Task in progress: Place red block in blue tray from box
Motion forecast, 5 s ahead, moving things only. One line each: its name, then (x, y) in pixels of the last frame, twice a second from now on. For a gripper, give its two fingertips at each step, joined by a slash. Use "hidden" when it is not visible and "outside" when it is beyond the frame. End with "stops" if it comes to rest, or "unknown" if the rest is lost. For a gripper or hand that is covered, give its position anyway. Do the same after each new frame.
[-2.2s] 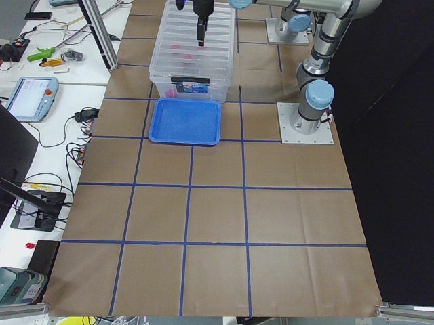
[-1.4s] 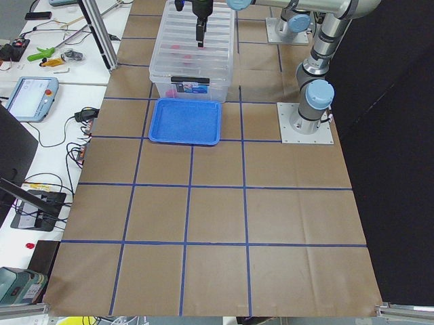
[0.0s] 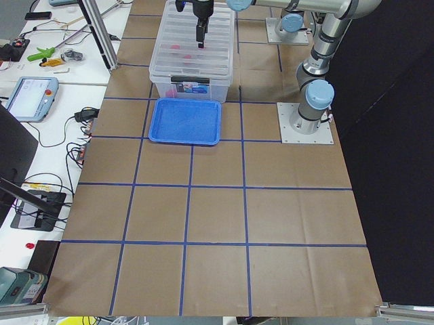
clear ribbed box lid: (195, 37) (195, 35) (195, 33) (195, 29) (196, 23) (197, 18) (197, 13) (198, 11) stops
black two-finger gripper: (201, 47)/(203, 32) (201, 46)/(204, 32) (202, 45)/(205, 31) (201, 48)/(204, 33) (201, 49)/(207, 35) (200, 50)/(211, 37) (200, 52)/(214, 39) (198, 53)/(216, 45) (194, 54)/(215, 50) (190, 55)/(211, 53) (186, 57)/(208, 58)

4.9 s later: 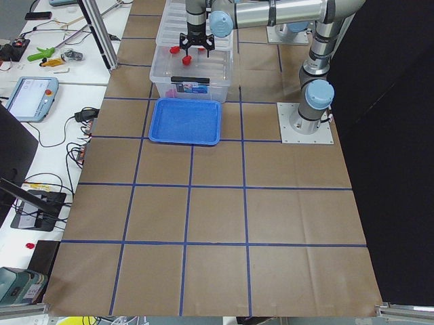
red block: hidden hidden hidden hidden hidden hidden (189, 71) (189, 75) (188, 82) (188, 90) (186, 107)
black two-finger gripper: (186, 56)/(208, 57) (185, 63)/(206, 64) (184, 72)/(203, 73) (184, 81)/(200, 82) (186, 84)/(196, 84) (186, 78)/(195, 79) (185, 72)/(194, 73) (185, 74)/(194, 74) (184, 81)/(194, 81) (183, 90)/(193, 90) (182, 106)/(191, 107)

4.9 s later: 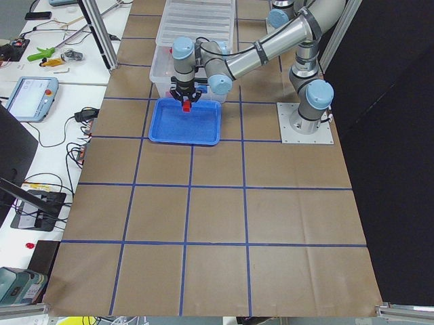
red block: (186, 106) (186, 112) (185, 116) stops
clear ribbed box lid: (198, 9) (198, 9) (198, 10) (197, 13) (197, 17) (196, 22) (196, 27) (195, 31) (195, 34) (194, 37) (194, 38)
black two-finger gripper: (182, 105)/(191, 106) (181, 111)/(190, 112) (179, 115)/(190, 116) (176, 114)/(192, 115) (177, 105)/(196, 105) (180, 90)/(201, 87) (184, 74)/(206, 71) (188, 61)/(210, 57) (192, 56)/(209, 48) (195, 51)/(208, 40) (198, 48)/(207, 35)

